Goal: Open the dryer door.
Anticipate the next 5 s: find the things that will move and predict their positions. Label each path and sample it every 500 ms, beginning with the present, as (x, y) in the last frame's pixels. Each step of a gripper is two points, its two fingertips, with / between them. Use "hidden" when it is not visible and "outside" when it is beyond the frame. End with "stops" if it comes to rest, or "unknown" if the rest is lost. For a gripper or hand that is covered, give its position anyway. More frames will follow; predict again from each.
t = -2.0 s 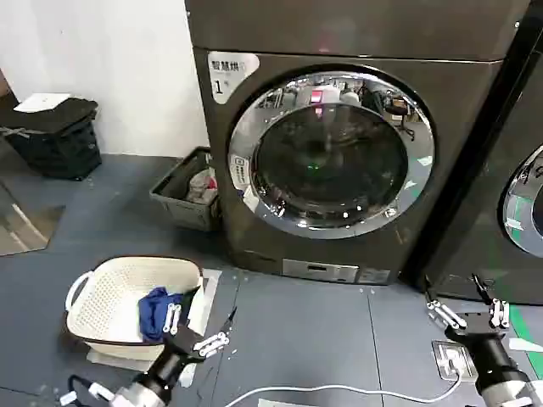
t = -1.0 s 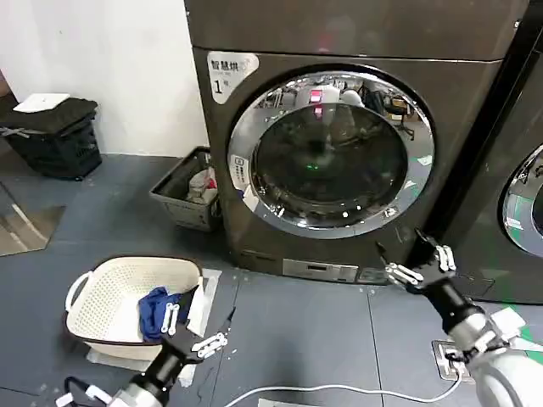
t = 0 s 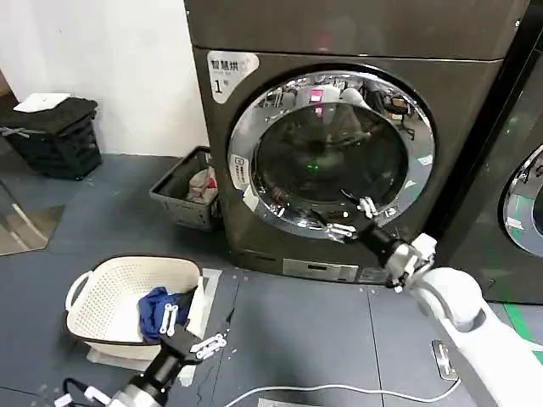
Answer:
round chrome-rimmed glass dryer door: (331, 155) (331, 155) (331, 155) (331, 155) (331, 155) (331, 155) (331, 156) (329, 163) (328, 169) (330, 179) (335, 192)
left gripper: (196, 286)/(234, 309) (194, 285)/(230, 307) (192, 285)/(228, 307) (187, 284)/(224, 306) (183, 283)/(220, 305) (180, 283)/(218, 305) (177, 282)/(215, 303) (173, 275)/(210, 296) (169, 268)/(206, 289) (159, 251)/(195, 270) (162, 235)/(195, 255)
right gripper: (311, 210)/(340, 189) (286, 198)/(315, 176) (266, 191)/(293, 171) (250, 189)/(275, 167) (242, 185)/(266, 164) (234, 183)/(259, 162) (227, 186)/(253, 163) (225, 204)/(250, 175) (223, 223)/(247, 187) (233, 248)/(254, 206) (258, 279)/(270, 223)

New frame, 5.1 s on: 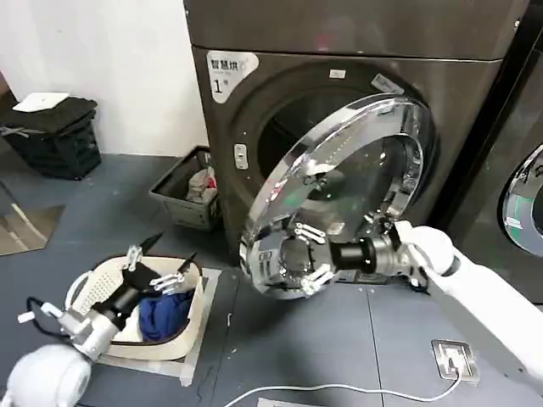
round chrome-rimmed glass dryer door: (337, 195) (348, 208) (364, 221) (378, 230) (386, 235) (406, 246) (451, 259) (492, 258) (519, 247) (524, 233) (524, 226)
left gripper: (163, 232)/(196, 253) (185, 209)/(214, 232) (239, 208)/(261, 237) (304, 218)/(324, 261) (335, 215)/(354, 262) (364, 209)/(383, 257) (395, 209)/(414, 252) (431, 213)/(447, 254) (463, 214)/(477, 255) (470, 202)/(484, 241) (467, 192)/(490, 230)
right gripper: (264, 285)/(273, 226) (314, 317)/(308, 261) (369, 333)/(359, 273) (457, 326)/(470, 276) outside outside outside outside outside outside outside

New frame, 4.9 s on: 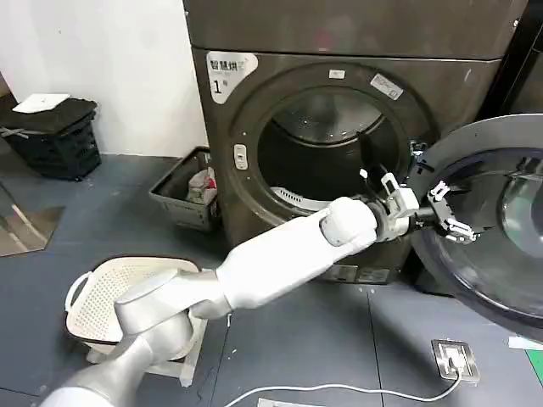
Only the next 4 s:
left gripper: (471, 190)/(495, 227) (452, 202)/(472, 239) (409, 216)/(425, 257) (326, 231)/(347, 262) (235, 246)/(263, 264) (149, 257)/(182, 265) (108, 278)/(139, 278) (88, 290)/(118, 284) (83, 297)/(113, 286)

